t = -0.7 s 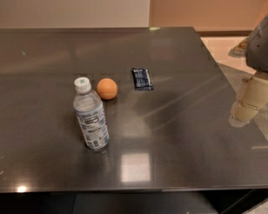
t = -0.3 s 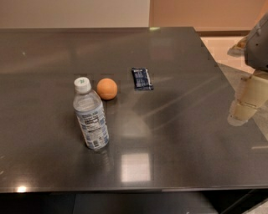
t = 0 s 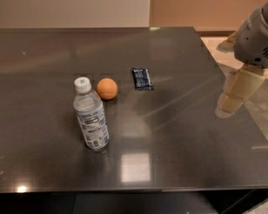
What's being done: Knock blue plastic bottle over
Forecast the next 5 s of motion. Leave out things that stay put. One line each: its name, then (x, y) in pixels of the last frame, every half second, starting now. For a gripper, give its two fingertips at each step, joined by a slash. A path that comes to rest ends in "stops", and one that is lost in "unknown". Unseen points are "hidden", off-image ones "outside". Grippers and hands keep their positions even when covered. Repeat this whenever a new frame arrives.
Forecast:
clear plastic bottle with blue label: (91, 116) (91, 116) (91, 116) (91, 116) (92, 117) (91, 114) (91, 111) (95, 106) (108, 97) (126, 89) (138, 92)
robot gripper: (222, 114)/(219, 48) (186, 102)/(185, 40) (157, 107)/(152, 45) (132, 122)/(122, 57) (108, 140)/(98, 73) (102, 130)/(95, 80) (96, 120)/(92, 86) (96, 111)/(94, 87) (107, 103)/(106, 79) (127, 96)/(122, 71) (140, 98)/(133, 75)

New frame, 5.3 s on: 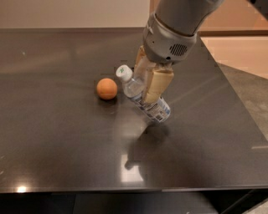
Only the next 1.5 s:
clear plastic bottle with blue label: (144, 97) (153, 105) (157, 109) (158, 110)
robot gripper: (147, 102)/(138, 79) (153, 111)/(143, 89) (156, 116)/(145, 95) (156, 120)/(146, 98)

